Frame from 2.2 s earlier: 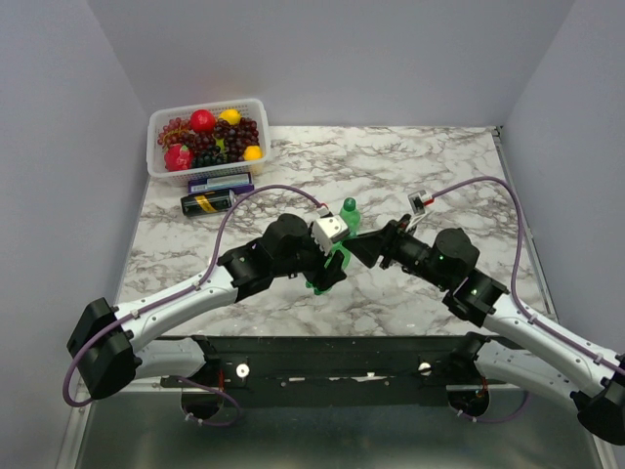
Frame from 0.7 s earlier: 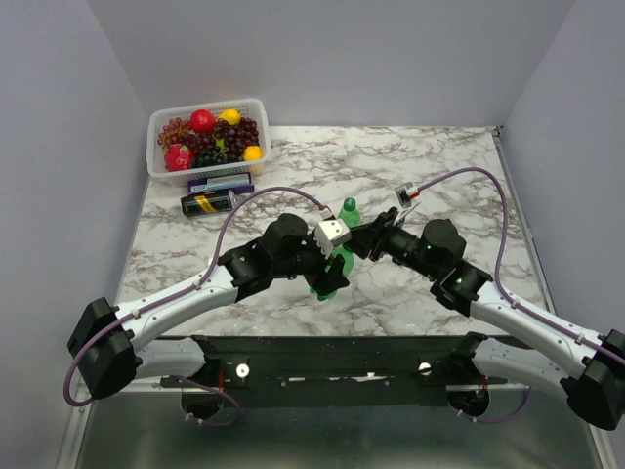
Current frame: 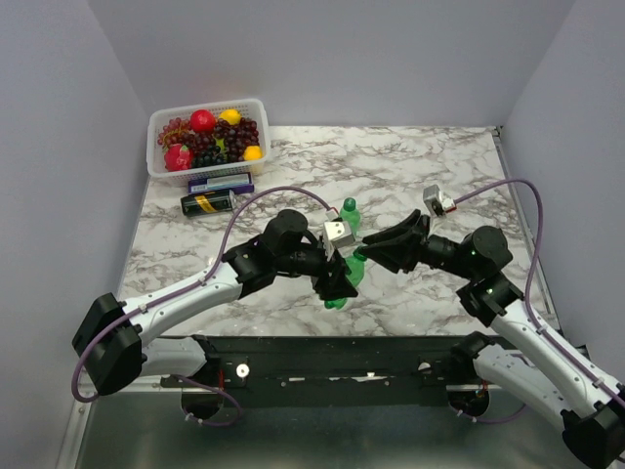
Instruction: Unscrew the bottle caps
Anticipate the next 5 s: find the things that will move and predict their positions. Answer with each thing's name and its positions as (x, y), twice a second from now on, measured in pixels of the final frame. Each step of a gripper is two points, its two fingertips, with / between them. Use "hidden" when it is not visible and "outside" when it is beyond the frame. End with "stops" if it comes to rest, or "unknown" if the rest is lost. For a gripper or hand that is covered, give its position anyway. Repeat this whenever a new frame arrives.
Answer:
green plastic bottle: (345, 279) (338, 266) (338, 264) (338, 264) (338, 264) (338, 264) (338, 264) (338, 267) (338, 271) (341, 270) (350, 264)
robot's left gripper: (352, 273)/(358, 293) (342, 256)/(351, 279) (340, 255)/(350, 277) (340, 255)/(350, 277) (340, 255)/(349, 277) (340, 255)/(349, 277) (339, 254)/(349, 276) (342, 261)/(351, 283) (342, 264)/(351, 286) stops
robot's right gripper: (361, 246)/(364, 237) (394, 202)/(403, 200) (390, 216)/(400, 217) (395, 222)/(404, 225) (392, 219)/(402, 221) (387, 217)/(408, 222) (390, 214)/(411, 217) (364, 232)/(375, 220) (347, 247)/(359, 235) (341, 253)/(347, 247) (347, 251)/(352, 246)

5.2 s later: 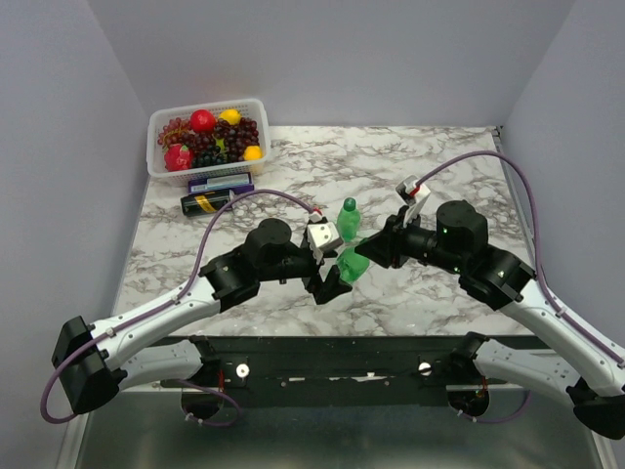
green plastic bottle: (353, 262) (391, 237) (404, 204) (401, 198) (396, 197) stops
robot's left gripper: (338, 255)/(352, 287) (332, 244)/(349, 276) (331, 242)/(348, 274) (331, 243)/(349, 275) (332, 244)/(349, 275) (332, 244)/(349, 275) (331, 246)/(348, 277) (304, 226)/(331, 248) (294, 221)/(323, 241) (295, 221)/(324, 241) (306, 225)/(333, 246)
robot's right gripper: (358, 247)/(364, 242) (401, 218)/(411, 216) (404, 184)/(414, 183) (400, 180)/(409, 180) (397, 179)/(406, 179) (395, 180)/(409, 180) (390, 176)/(420, 176) (358, 186)/(386, 178) (340, 214)/(364, 205) (341, 211)/(360, 204) (348, 202)/(358, 198)

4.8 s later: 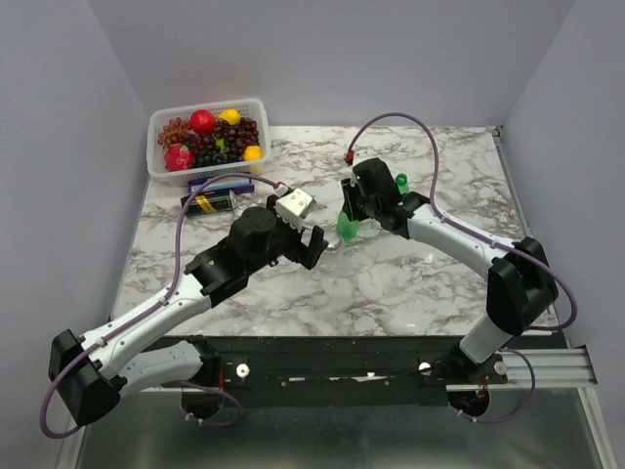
green plastic bottle: (349, 220) (354, 204) (351, 253) (348, 271) (346, 279) (344, 278) (342, 278) (340, 284) (337, 307) (337, 300) (339, 274)
green bottle cap: hidden (375, 186) (371, 233) (368, 248) (365, 254) (363, 253) (361, 254) (356, 260) (352, 279) (353, 275) (353, 249)
robot's left gripper: (300, 221)/(328, 242) (311, 226)/(336, 249) (331, 238)/(348, 269) (351, 267)/(357, 292) (351, 272)/(356, 293) (347, 267)/(355, 287) (346, 267)/(354, 287) (344, 277)/(350, 298) (346, 304)/(342, 325) (347, 296)/(344, 318) (336, 257)/(345, 278)
robot's right gripper: (346, 208)/(355, 205) (362, 186)/(372, 182) (363, 246)/(369, 239) (359, 263)/(363, 255) (360, 264)/(371, 250) (362, 252)/(374, 245) (359, 248)/(365, 244) (353, 259)/(358, 253) (352, 288)/(350, 277) (355, 283)/(354, 271) (369, 249)/(378, 237)

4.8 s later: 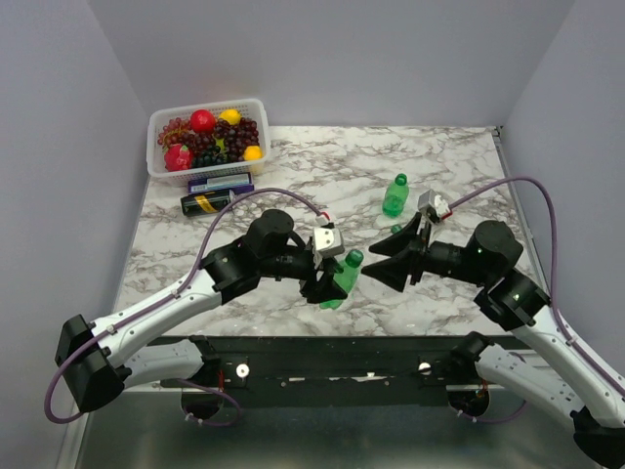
green plastic bottle: (341, 281) (335, 262) (333, 262) (334, 266) (336, 271) (339, 301) (341, 288) (338, 263) (331, 255) (331, 255) (335, 270)
green bottle cap: (355, 257) (349, 238) (349, 235) hidden hidden (358, 279) (358, 261) (352, 238) (346, 227) hidden (350, 250)
robot's left gripper: (344, 272)/(348, 295) (333, 253)/(344, 273) (333, 253)/(344, 274) (335, 257)/(346, 277) (343, 265)/(350, 286) (351, 297)/(345, 318) (351, 286)/(348, 308) (336, 252)/(346, 273) (329, 246)/(342, 265) (329, 247)/(342, 266) (335, 255)/(345, 276)
robot's right gripper: (363, 267)/(369, 247) (353, 243)/(365, 234) (339, 240)/(354, 233) (338, 236)/(347, 232) (342, 242)/(348, 237) (350, 284)/(348, 273) (352, 280)/(353, 259) (365, 236)/(380, 225) (333, 229)/(351, 222) (335, 225)/(343, 221) (341, 233)/(346, 228)

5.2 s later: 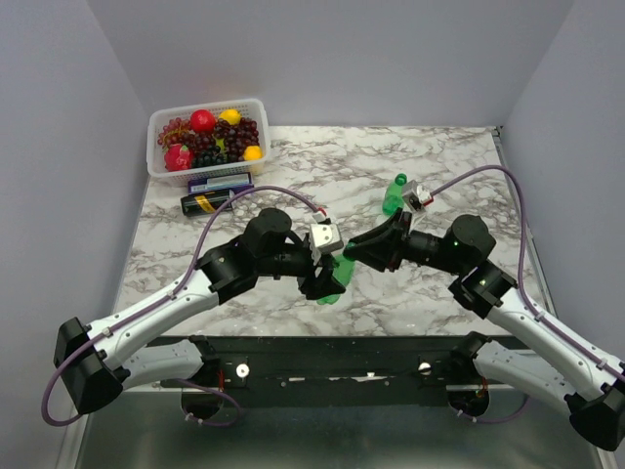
green plastic bottle: (337, 277) (338, 298) (337, 281) (335, 265) (330, 254) (330, 256) (330, 260) (330, 263) (335, 268) (345, 279) (348, 284)
green bottle cap: (350, 250) (354, 272) (353, 254) (351, 239) (345, 230) (346, 231) hidden hidden hidden (359, 249) (362, 257)
robot's left gripper: (341, 268)/(346, 290) (348, 297)/(343, 319) (349, 283)/(348, 306) (332, 253)/(343, 273) (326, 248)/(339, 267) (327, 249)/(340, 268) (328, 252)/(340, 271) (327, 255)/(339, 274) (335, 262)/(344, 282) (352, 270)/(355, 292) (354, 277)/(355, 298)
robot's right gripper: (346, 249)/(348, 242) (353, 283)/(351, 272) (355, 277)/(357, 250) (357, 245)/(368, 230) (338, 238)/(356, 230) (334, 234)/(349, 228) (327, 232)/(342, 226) (329, 230)/(337, 227) (335, 235)/(340, 229) (352, 247)/(354, 238) (354, 254)/(357, 236)

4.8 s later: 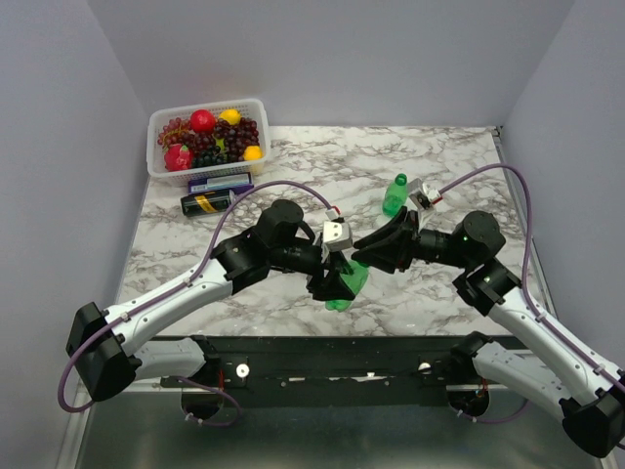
green plastic bottle: (348, 283) (344, 276) (336, 258) (333, 254) (332, 257) (332, 260) (331, 263) (337, 269) (339, 269) (337, 262) (337, 261)
green bottle cap: (360, 253) (359, 251) (352, 232) (349, 228) hidden hidden hidden hidden hidden hidden hidden
robot's left gripper: (354, 275)/(355, 297) (352, 274)/(354, 295) (332, 249)/(344, 268) (329, 247)/(342, 266) (330, 250)/(342, 269) (331, 254)/(343, 272) (330, 256)/(342, 275) (334, 258)/(344, 278) (345, 270)/(351, 291) (335, 253)/(345, 274) (335, 253)/(346, 274)
robot's right gripper: (353, 252)/(355, 243) (359, 247)/(368, 227) (365, 238)/(374, 232) (350, 237)/(359, 232) (346, 234)/(356, 230) (342, 233)/(351, 229) (335, 230)/(343, 227) (337, 230)/(344, 226) (362, 229)/(367, 223) (411, 213)/(420, 213) (428, 229)/(437, 232)

